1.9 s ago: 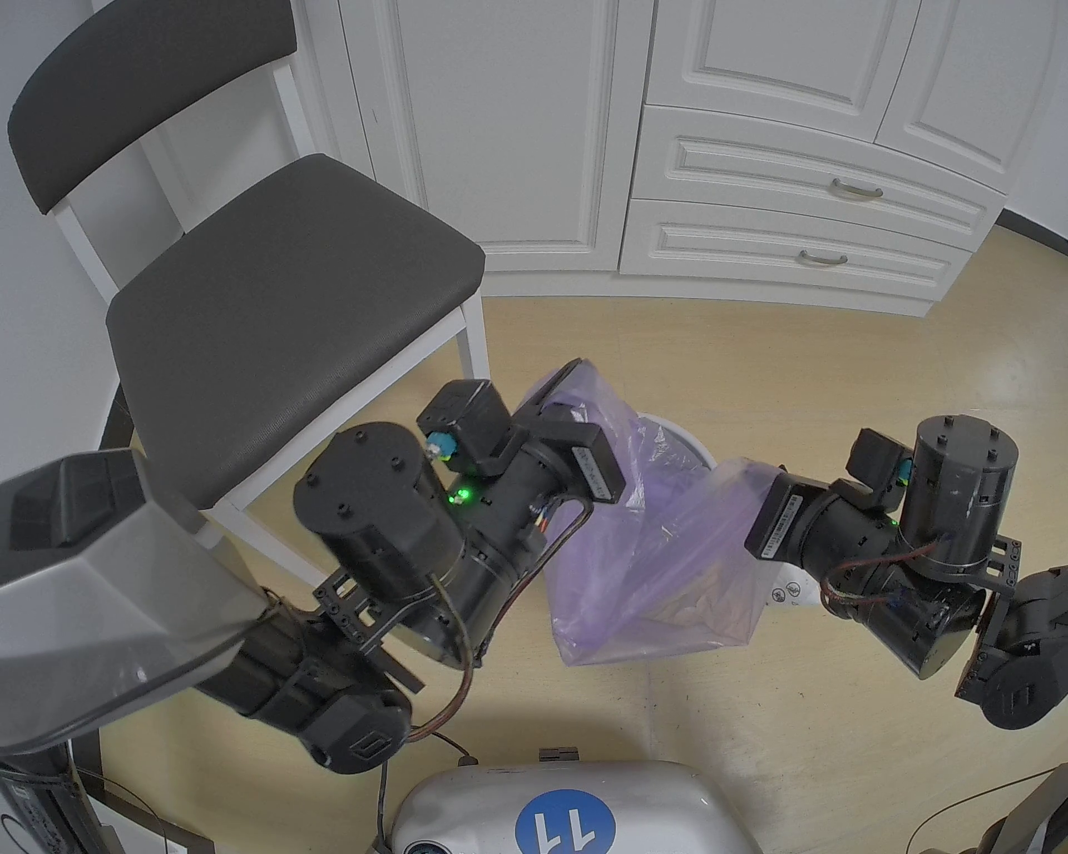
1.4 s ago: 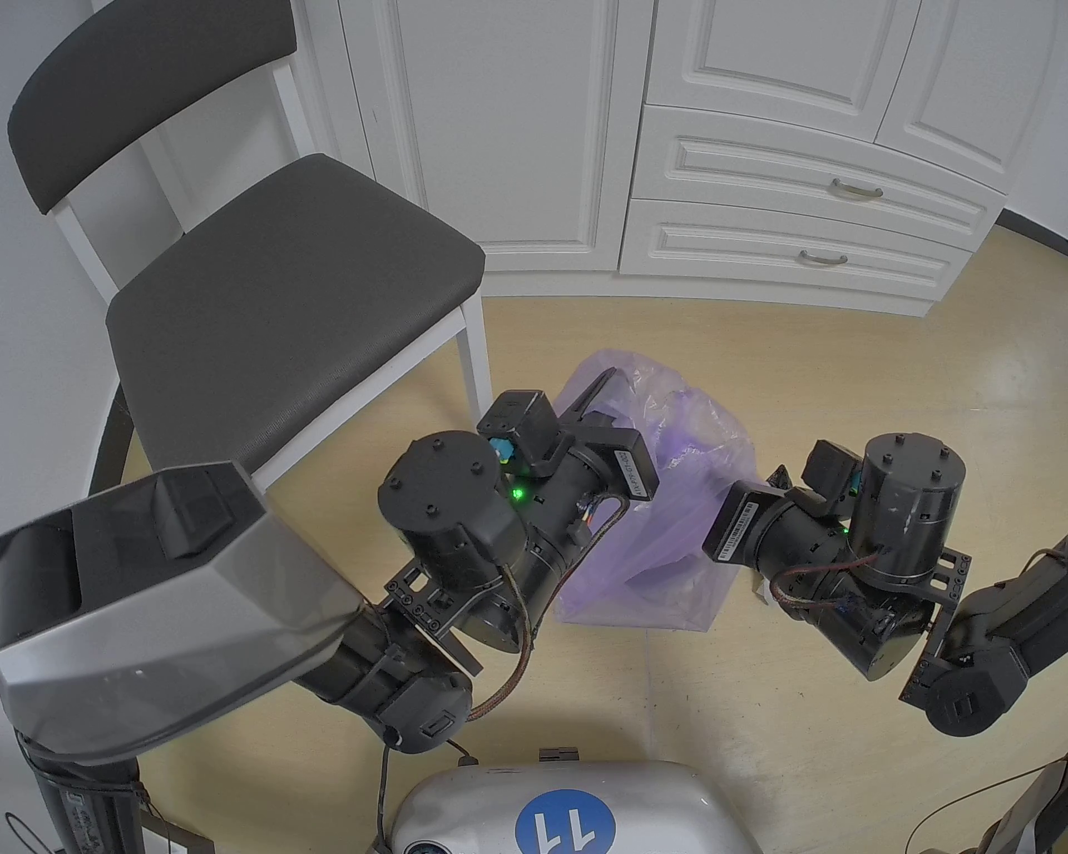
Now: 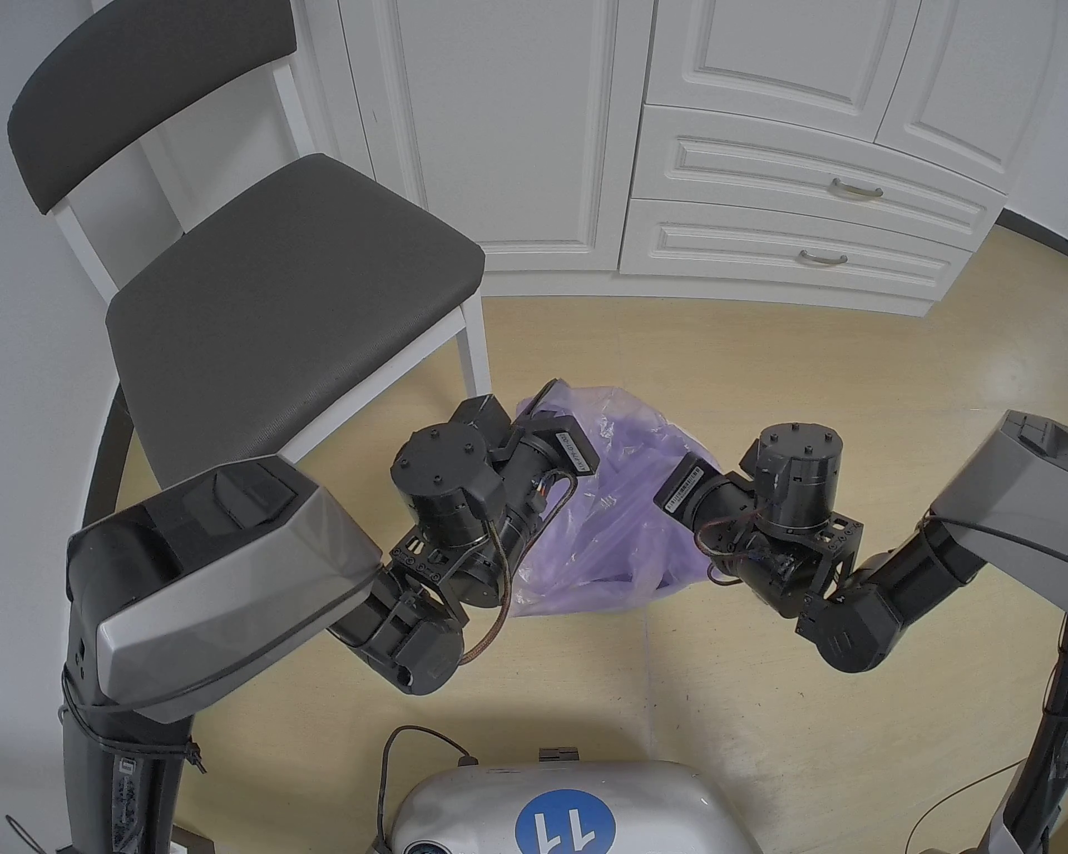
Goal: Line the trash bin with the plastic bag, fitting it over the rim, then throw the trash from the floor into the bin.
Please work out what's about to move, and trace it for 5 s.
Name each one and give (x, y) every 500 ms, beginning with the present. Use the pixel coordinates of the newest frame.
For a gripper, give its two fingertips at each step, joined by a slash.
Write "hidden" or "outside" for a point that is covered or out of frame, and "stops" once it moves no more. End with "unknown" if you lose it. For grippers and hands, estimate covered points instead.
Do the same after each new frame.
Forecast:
robot's left gripper: (558, 391)/(563, 390) (552, 365)/(558, 363) (596, 396)/(601, 395) (619, 403)/(624, 402) (657, 416)/(662, 415) (608, 409)/(613, 408) (594, 406)/(598, 405) (576, 401)/(581, 400) (554, 391)/(559, 389) (545, 378)/(549, 377) (532, 369)/(537, 367)
robot's right gripper: (662, 469)/(665, 471) (636, 453)/(639, 455) (673, 461)/(676, 464) (714, 459)/(717, 461) (720, 458)/(723, 460) (714, 464)/(716, 466) (700, 468)/(703, 470) (690, 465)/(693, 467) (692, 451)/(694, 454) (706, 410)/(709, 413) (667, 455)/(669, 457)

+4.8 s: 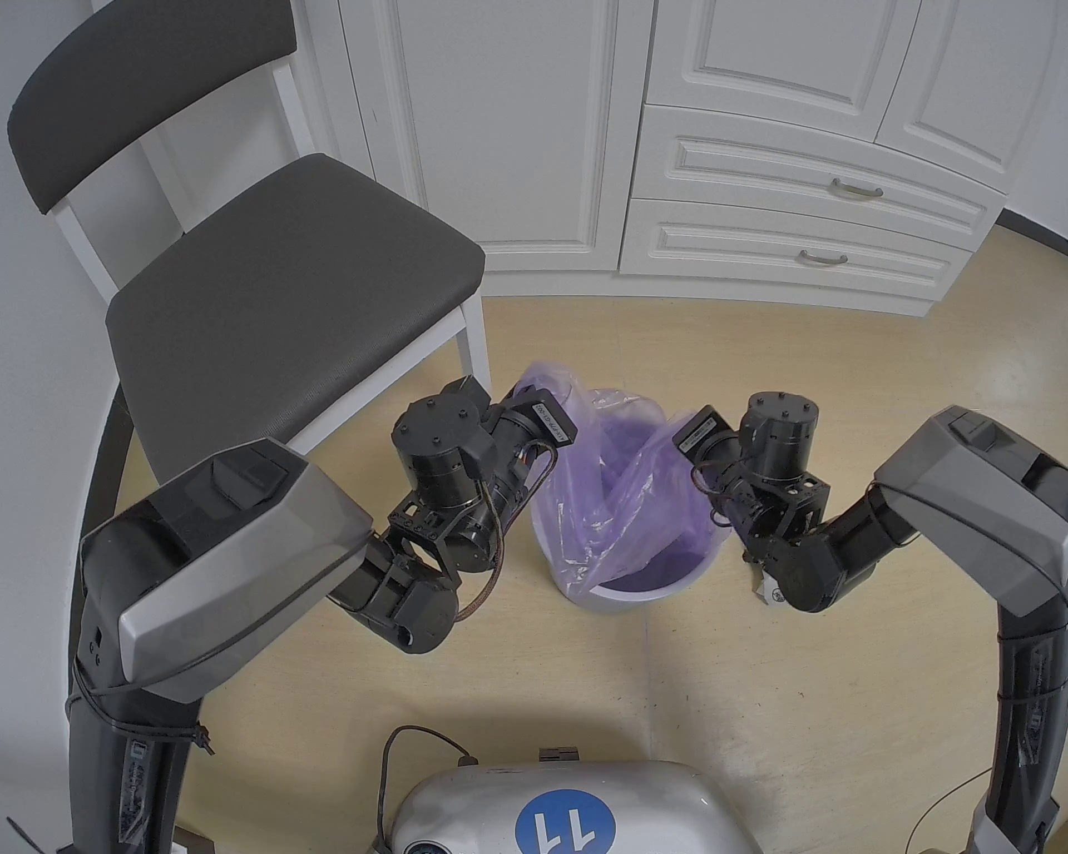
translucent purple plastic bag: (621, 490) (607, 490) (625, 504) (645, 518) (647, 523) (647, 529) (643, 532) (636, 530) (629, 530) (623, 530) (621, 535)
robot's left gripper: (538, 378)/(542, 376) (536, 370)/(540, 368) (559, 419)/(563, 418) (607, 488)/(611, 487) (617, 490)/(621, 489) (590, 486)/(595, 485) (554, 474)/(558, 473) (525, 457)/(530, 457) (488, 441)/(493, 442) (470, 454)/(475, 454) (460, 468)/(464, 468)
robot's right gripper: (694, 421)/(697, 424) (669, 468)/(672, 470) (710, 416)/(713, 418) (736, 405)/(739, 407) (733, 428)/(736, 430) (733, 450)/(736, 451) (744, 480)/(747, 481) (744, 497)/(748, 498) (752, 514)/(756, 514) (780, 540)/(784, 539) (798, 546)/(801, 545)

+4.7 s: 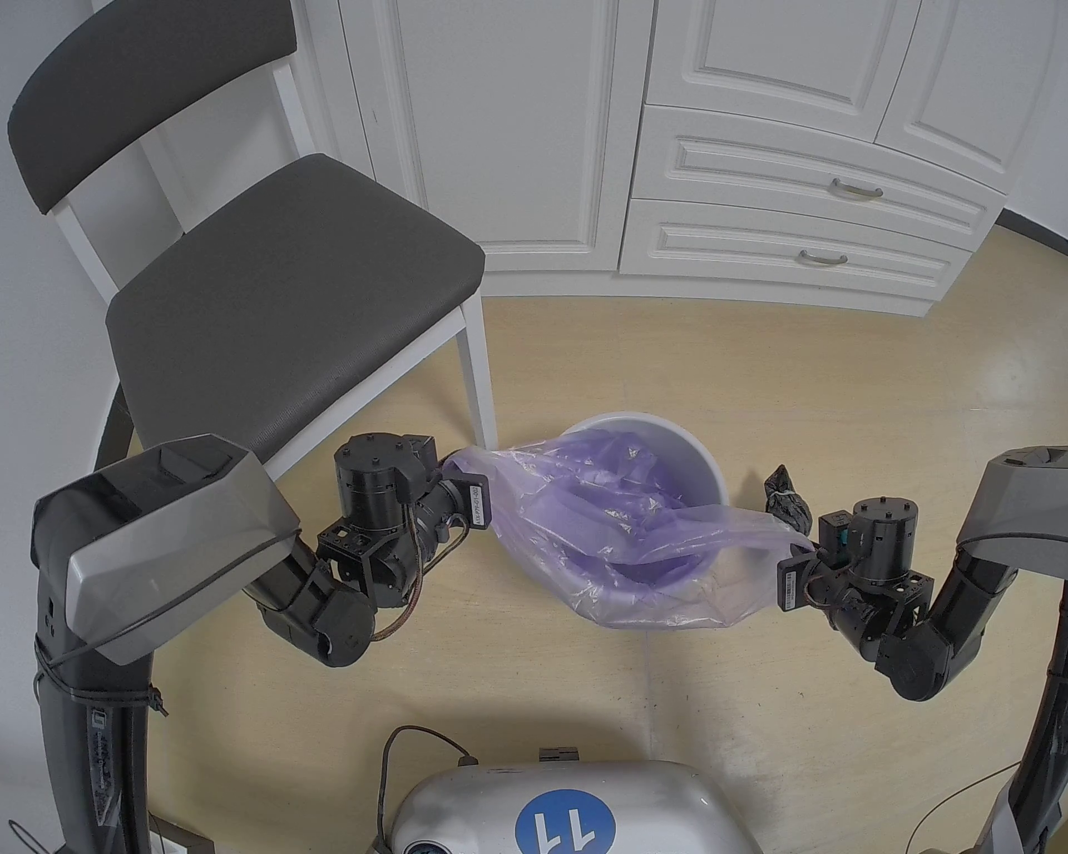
robot's left gripper: (462, 461)/(467, 461) (457, 484)/(462, 485) (458, 497)/(463, 498) (480, 495)/(484, 495) (478, 481)/(482, 481) (481, 479)/(486, 479) (476, 485)/(480, 485) (464, 488)/(468, 487) (478, 482)/(482, 482) (486, 475)/(491, 474) (485, 474)/(489, 474)
robot's right gripper: (795, 546)/(799, 545) (797, 556)/(801, 554) (781, 577)/(785, 576) (770, 571)/(773, 570) (765, 570)/(773, 568) (737, 595)/(798, 572) (771, 614)/(815, 588) (781, 621)/(819, 596) (768, 606)/(807, 581) (700, 610)/(769, 572) (641, 611)/(718, 572)

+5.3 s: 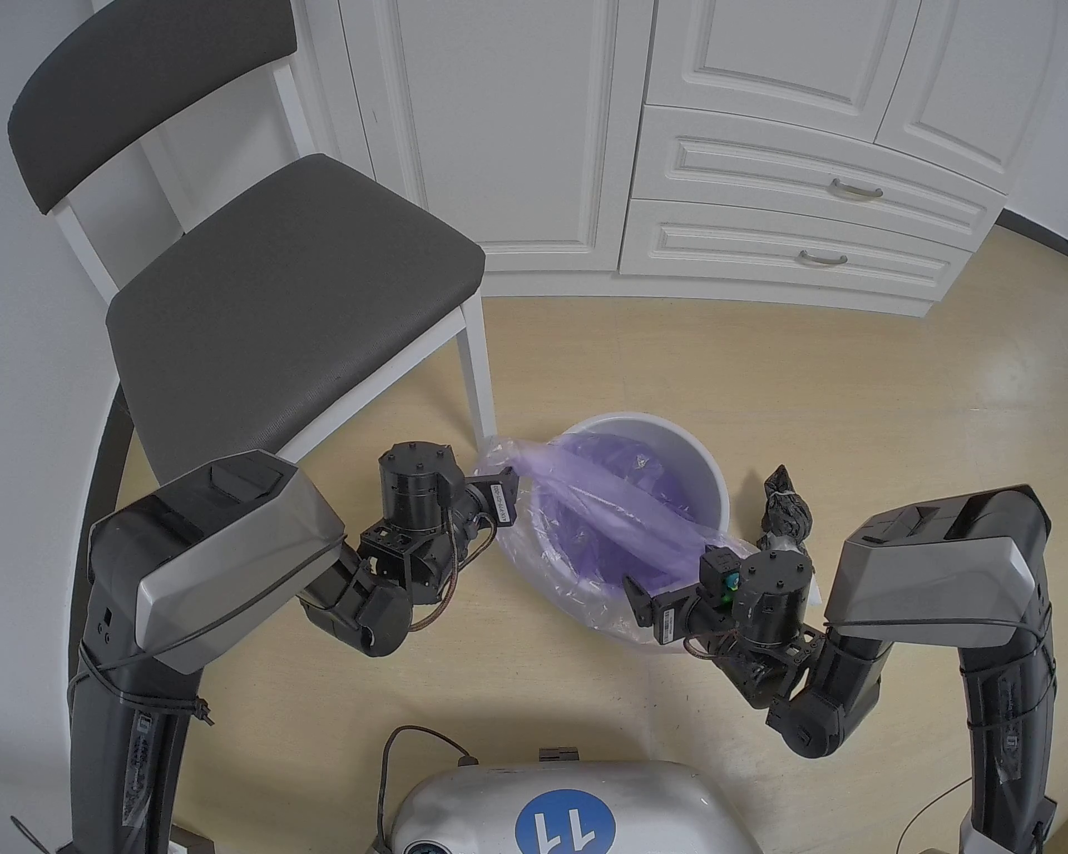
translucent purple plastic bag: (617, 540) (617, 537) (617, 535) (619, 534) (621, 533) (623, 531) (625, 528) (628, 523) (631, 516) (634, 510) (635, 505)
robot's left gripper: (458, 475)/(515, 470) (449, 477)/(525, 470) (451, 490)/(528, 486) (450, 494)/(531, 495) (451, 485)/(536, 487) (450, 477)/(535, 478) (449, 469)/(535, 471) (450, 464)/(537, 466) (452, 456)/(539, 457) stops
robot's right gripper: (629, 577)/(707, 551) (635, 545)/(713, 530) (633, 554)/(706, 539) (679, 529)/(683, 529) (686, 515)/(690, 515) (669, 501)/(673, 500) (672, 489)/(676, 489) (686, 456)/(689, 456) (692, 432)/(695, 433) (694, 420)/(698, 421) (699, 408)/(702, 409)

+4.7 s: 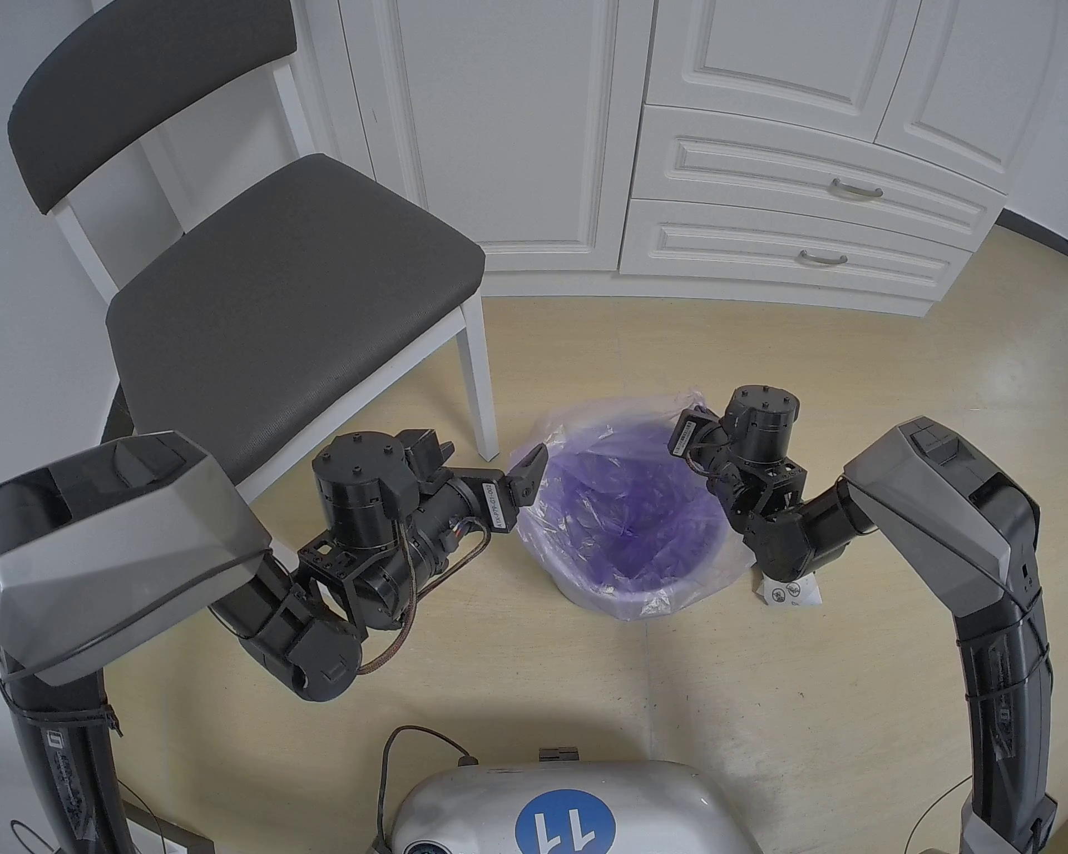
robot's left gripper: (453, 453)/(541, 455) (453, 452)/(541, 454) (452, 452)/(540, 454) (452, 452)/(540, 454) (450, 451)/(538, 453) (455, 457)/(542, 459) (484, 480)/(572, 488) (489, 497)/(575, 510) (460, 469)/(537, 457) (449, 454)/(521, 433) (448, 454)/(520, 432)
robot's right gripper: (698, 411)/(702, 412) (700, 404)/(704, 405) (708, 397)/(712, 398) (712, 396)/(715, 398) (717, 387)/(720, 389) (692, 374)/(695, 377) (658, 354)/(714, 392) (665, 363)/(724, 396) (701, 399)/(760, 420) (704, 412)/(765, 432) (700, 449)/(763, 462)

